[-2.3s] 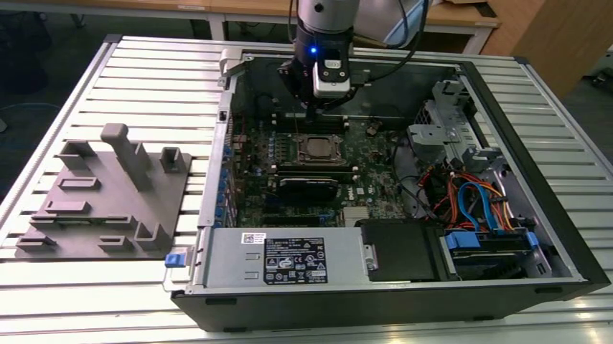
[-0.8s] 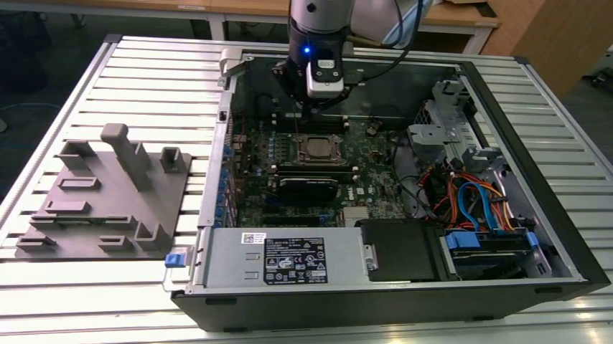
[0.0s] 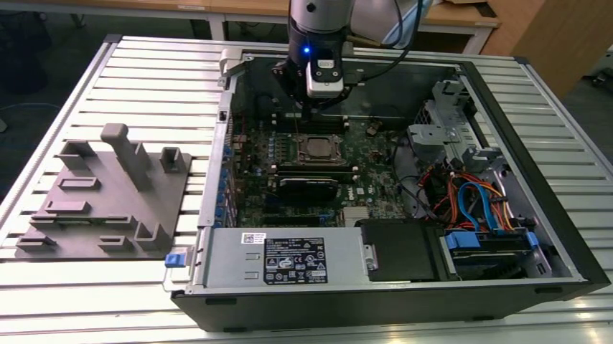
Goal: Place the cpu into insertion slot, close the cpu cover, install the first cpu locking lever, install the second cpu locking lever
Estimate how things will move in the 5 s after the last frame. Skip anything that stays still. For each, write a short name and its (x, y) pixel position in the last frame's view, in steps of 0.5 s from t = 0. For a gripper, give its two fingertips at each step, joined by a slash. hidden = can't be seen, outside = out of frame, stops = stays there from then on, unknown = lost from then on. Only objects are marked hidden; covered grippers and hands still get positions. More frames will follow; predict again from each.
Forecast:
gripper: (306, 128)/(306, 128) (306, 128)/(306, 128) (306, 128)/(306, 128) (304, 128)/(304, 128) (300, 128)/(300, 128) (300, 128)/(300, 128) (298, 129)/(298, 129) (297, 129)/(296, 129) stops

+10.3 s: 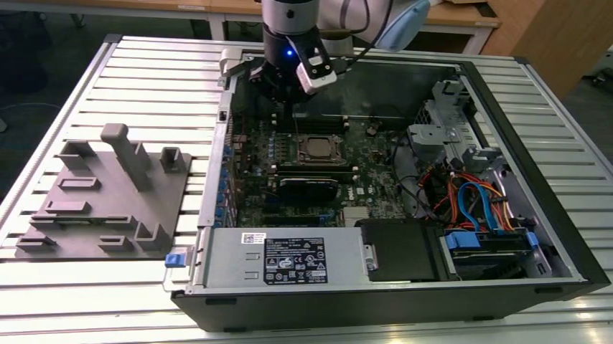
metal cpu locking lever: (296, 123) (296, 123) (296, 123) (298, 123) (300, 122) (304, 123) (313, 126) stops
gripper: (288, 123)/(288, 123) (289, 123)/(288, 123) (290, 122)/(290, 122) (293, 122)/(293, 122) (296, 122)/(296, 122) (299, 122)/(299, 122) (300, 123)/(300, 123) (300, 123)/(300, 123) (300, 123)/(300, 123) (301, 123)/(301, 123) (305, 123)/(305, 123)

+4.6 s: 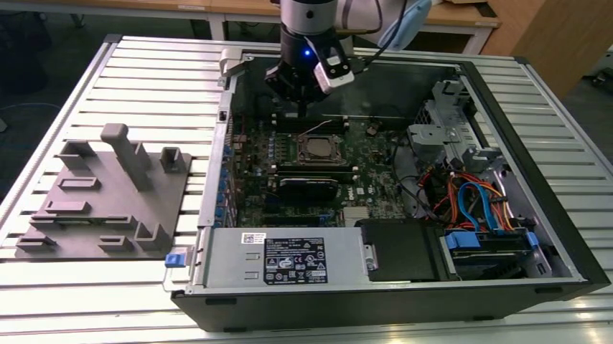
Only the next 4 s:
gripper: (302, 123)/(302, 123) (305, 123)/(305, 123) (306, 122)/(306, 122) (309, 126)/(309, 126) (310, 126)/(310, 126) stops

